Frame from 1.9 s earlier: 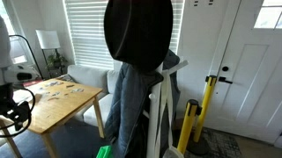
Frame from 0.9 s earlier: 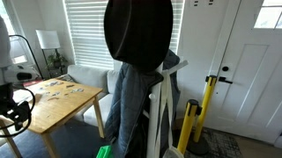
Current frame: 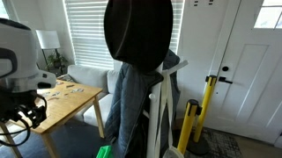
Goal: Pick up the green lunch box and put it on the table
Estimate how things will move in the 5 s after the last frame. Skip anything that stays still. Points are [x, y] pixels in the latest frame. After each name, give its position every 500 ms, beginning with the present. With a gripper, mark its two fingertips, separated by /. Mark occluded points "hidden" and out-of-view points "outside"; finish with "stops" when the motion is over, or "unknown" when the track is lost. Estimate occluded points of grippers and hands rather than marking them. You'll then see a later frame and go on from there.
gripper: [37, 127]/[17, 117] [58, 128]/[45, 116] [74, 130]/[65, 117] [82, 139]/[76, 126] [85, 153]/[82, 139] [87, 156]/[85, 143] [88, 156]/[87, 143] outside/[94, 150] outside/[99, 154] outside/[103, 156] outside

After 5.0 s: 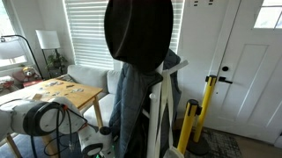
green plastic lunch box: [106, 156] [107, 156] [106, 156] [106, 156] [104, 156] [101, 156] [97, 156] [94, 155] [94, 148] [90, 141] [86, 130]
gripper: outside outside outside outside outside outside outside outside outside/[99, 156] [94, 142]/[94, 141] [94, 140]/[94, 139]

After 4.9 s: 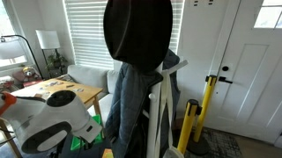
green plastic lunch box: [87, 134] [84, 105] [57, 85] [39, 89] [40, 93] [43, 91] [48, 94] [54, 94] [57, 93] stops
gripper: [93, 142]/[93, 141] [95, 110]/[95, 109] [67, 89]/[66, 88] [49, 91]/[49, 90] [47, 97]/[47, 96] [49, 95]/[49, 94] [49, 98]/[49, 98] [51, 98]/[52, 98] [52, 96]/[55, 94] [45, 87]/[52, 80] [34, 86]/[40, 77]

